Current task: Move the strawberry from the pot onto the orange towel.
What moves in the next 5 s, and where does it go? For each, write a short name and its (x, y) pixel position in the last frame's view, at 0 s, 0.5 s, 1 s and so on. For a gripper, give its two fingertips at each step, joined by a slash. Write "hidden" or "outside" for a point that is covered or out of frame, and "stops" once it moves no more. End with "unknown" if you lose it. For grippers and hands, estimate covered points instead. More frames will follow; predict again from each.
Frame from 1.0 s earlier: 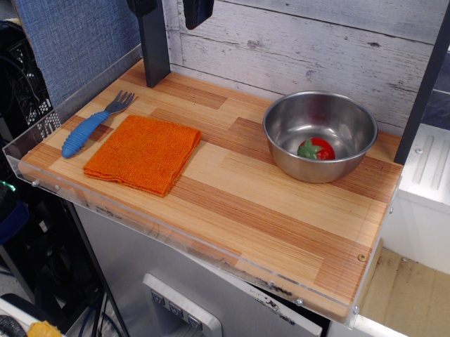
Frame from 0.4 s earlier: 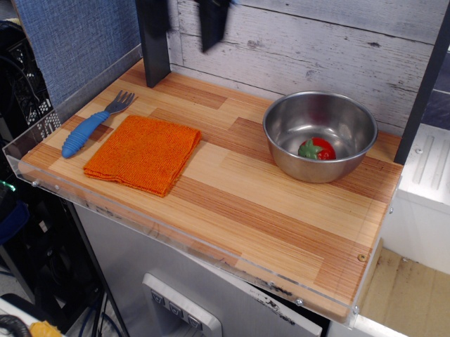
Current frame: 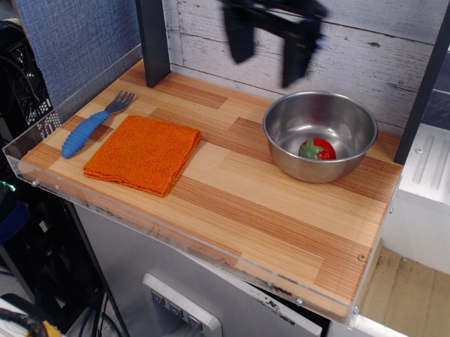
red toy strawberry: (316, 152) (316, 152) (315, 152) (313, 151) (311, 151) (311, 151) (311, 151) (281, 107) (250, 63) (170, 78) (109, 105)
black robot gripper: (241, 62)/(288, 86) (277, 106)/(316, 133) (286, 123)/(325, 149) (289, 133)/(329, 156) (290, 140)/(330, 161) (290, 143)/(326, 162) (290, 147)/(321, 163) (255, 101)/(287, 114) (220, 55)/(253, 65) (141, 71)/(174, 81) (81, 100)/(113, 108)

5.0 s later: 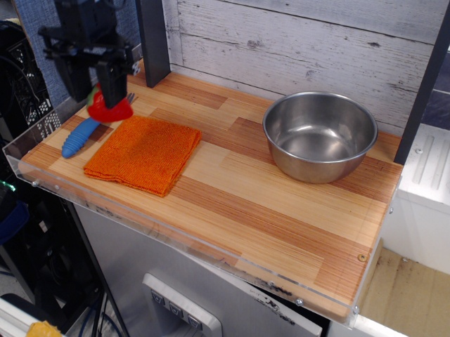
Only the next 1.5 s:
red toy strawberry: (109, 105) (111, 120) (118, 129) (126, 139)
black robot gripper: (81, 100)/(113, 108) (86, 105)/(119, 114) (110, 71)/(149, 83) (134, 36)/(179, 51)

